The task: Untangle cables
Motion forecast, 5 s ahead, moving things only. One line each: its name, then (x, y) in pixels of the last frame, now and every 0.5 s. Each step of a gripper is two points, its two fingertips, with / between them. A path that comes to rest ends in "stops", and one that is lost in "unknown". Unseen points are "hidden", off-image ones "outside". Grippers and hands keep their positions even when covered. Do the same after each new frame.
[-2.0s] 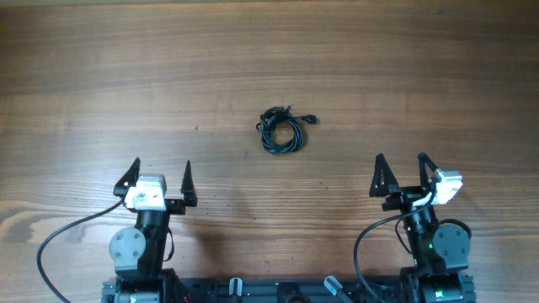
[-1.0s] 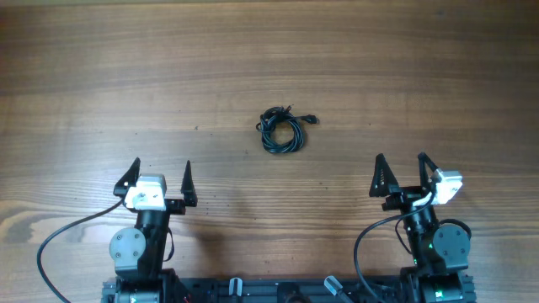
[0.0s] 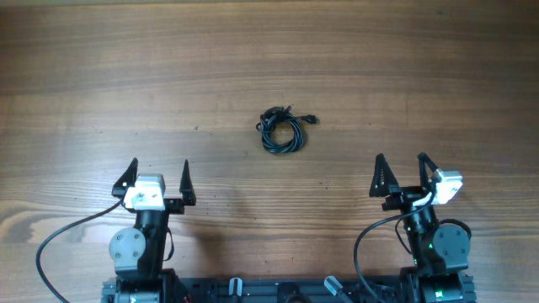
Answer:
coiled black cable bundle: (282, 130) (282, 130) (282, 130) (282, 130) (282, 130) (282, 130) (289, 131) (296, 132) (304, 132) (309, 131) (307, 125)
robot's left gripper: (137, 159)/(184, 161) (152, 154)/(198, 163) (161, 120)/(204, 129) (201, 104)/(238, 110) (228, 120)/(260, 120) (246, 136)/(259, 129) (249, 132)/(260, 123) (261, 134)/(273, 125) (278, 128)/(294, 122) (283, 125)/(298, 118) (285, 124)/(294, 119)
robot's right gripper: (379, 156)/(418, 154) (373, 160)/(411, 157) (370, 146)/(410, 142) (360, 105)/(399, 105) (347, 103)/(379, 113) (345, 106)/(375, 117) (345, 106)/(376, 117) (346, 105)/(377, 117) (347, 105)/(379, 116) (346, 113)/(378, 126) (345, 114)/(377, 127)

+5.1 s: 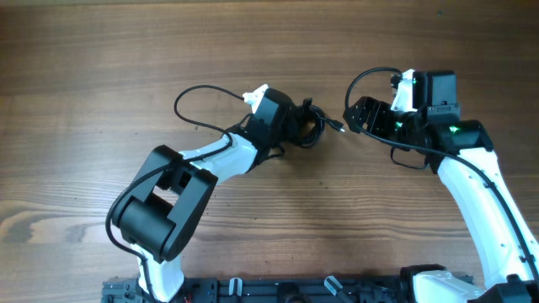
coiled black cable bundle: (307, 124) (301, 128) (303, 100) (304, 79) (306, 82) (312, 93) (313, 108) (303, 111) (320, 106) (339, 96) (340, 99)
robot's left gripper: (287, 121)/(292, 119) (287, 112)/(287, 112) (279, 74)/(279, 74) (283, 65)/(283, 65) (298, 65)/(298, 65) (239, 31)/(239, 31) (236, 65)/(237, 62) (233, 78)/(243, 65) (232, 85)/(244, 70) (190, 96)/(204, 74) (185, 105)/(204, 80)
robot's right gripper: (345, 114)/(377, 127) (345, 113)/(377, 126) (328, 102)/(352, 107) (316, 94)/(335, 105) (314, 94)/(318, 97) (334, 117)/(337, 119) (320, 119)/(324, 120) (312, 116)/(313, 117) (340, 115)/(344, 116) (351, 88)/(361, 84) (314, 100)/(347, 84)

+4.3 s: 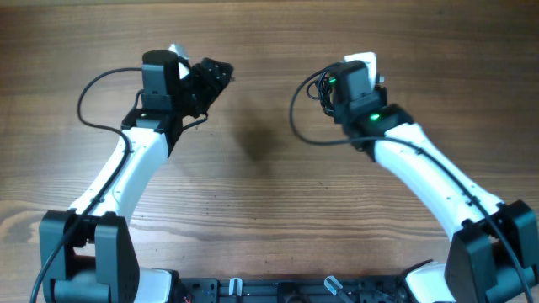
coiled black cable bundle: (339, 94) (340, 98) (341, 101) (342, 104) (341, 104) (340, 105) (329, 111) (315, 118) (308, 121) (305, 120) (303, 120)
robot's left gripper: (217, 86)/(231, 68) (173, 106)/(187, 80) (237, 87)/(262, 73) (302, 93)/(328, 91) (259, 98)/(280, 87) (226, 104)/(249, 85) (226, 104)/(249, 85) (236, 105)/(260, 88) (199, 105)/(220, 82) (197, 114)/(219, 89) (197, 115)/(219, 91)
robot's right gripper: (357, 92)/(363, 92) (316, 103)/(344, 83) (348, 74)/(382, 72) (361, 82)/(387, 87) (325, 100)/(343, 98) (312, 107)/(330, 101) (317, 110)/(327, 107) (304, 98)/(304, 98) (288, 110)/(298, 111) (290, 111)/(301, 115) (286, 109)/(294, 113)

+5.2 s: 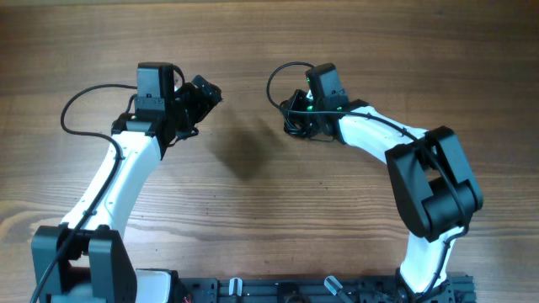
coiled black cable bundle: (302, 120) (299, 120) (296, 120) (293, 123) (295, 123) (312, 99) (313, 90) (314, 86) (308, 90) (300, 104) (296, 110)
robot's left gripper: (197, 115)/(219, 91) (197, 117)/(219, 92) (197, 117)/(219, 92) (196, 120)/(219, 94) (206, 124)/(230, 100) (235, 99)/(257, 82) (280, 68)/(301, 65) (294, 69)/(307, 62) (295, 69)/(295, 68) (283, 89)/(284, 88) (264, 126)/(264, 124)
robot's right gripper: (284, 109)/(292, 113) (279, 110)/(286, 114) (276, 112)/(283, 115) (270, 111)/(276, 114) (280, 120)/(283, 121) (297, 96)/(298, 97) (299, 89)/(298, 89) (300, 86)/(299, 87) (297, 77)/(297, 81) (305, 77)/(314, 86) (317, 78)/(333, 87)

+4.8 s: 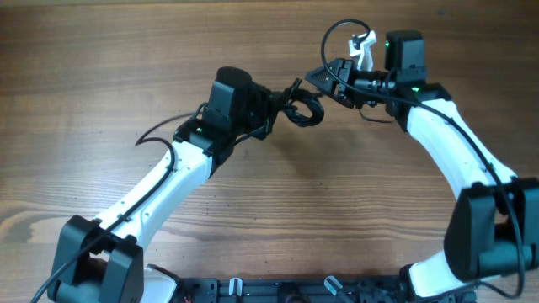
coiled black cable bundle: (302, 106) (289, 115) (276, 123) (266, 131) (265, 132) (264, 131) (263, 131) (265, 127) (268, 123) (268, 130) (273, 139)
robot's left gripper: (279, 100)/(280, 98) (259, 130)/(259, 128) (252, 133)/(252, 131) (247, 132)/(247, 130) (249, 131)/(249, 129) (242, 133)/(242, 131) (220, 145)/(220, 143) (244, 133)/(244, 131) (250, 125)/(250, 123) (244, 131)/(243, 129) (241, 142)/(240, 141)
robot's right gripper: (309, 77)/(319, 86) (287, 123)/(306, 126) (273, 140)/(294, 142) (266, 135)/(284, 138) (267, 141)/(270, 142) (271, 141)/(271, 141) (319, 102)/(321, 102) (281, 124)/(296, 127) (274, 129)/(285, 133) (278, 134)/(278, 134) (314, 128)/(314, 128)

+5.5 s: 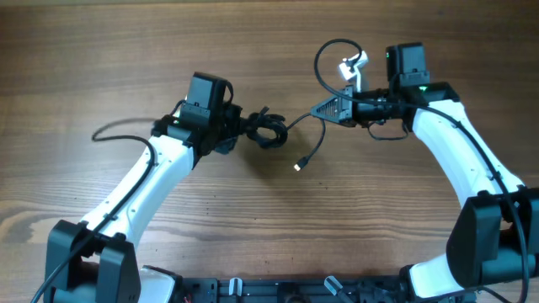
coiled black cable bundle: (273, 133) (271, 108) (274, 120) (276, 126) (282, 127) (288, 127) (285, 126) (266, 135) (253, 137) stops
robot's left gripper: (239, 122)/(240, 121) (261, 82)/(262, 81) (264, 93)/(265, 92) (263, 100)/(264, 99) (274, 101)/(275, 100) (277, 100)/(278, 99) (275, 99)/(276, 98) (233, 129)/(234, 127) (225, 133)/(225, 131) stops
robot's right gripper: (312, 112)/(312, 112) (272, 142)/(274, 142) (304, 111)/(306, 111) (306, 101)/(307, 101) (309, 100)/(309, 100) (309, 103)/(309, 103) (286, 107)/(286, 107) (293, 107)/(294, 107) (253, 132)/(262, 134) (246, 138)/(255, 141) (253, 142)/(263, 145)

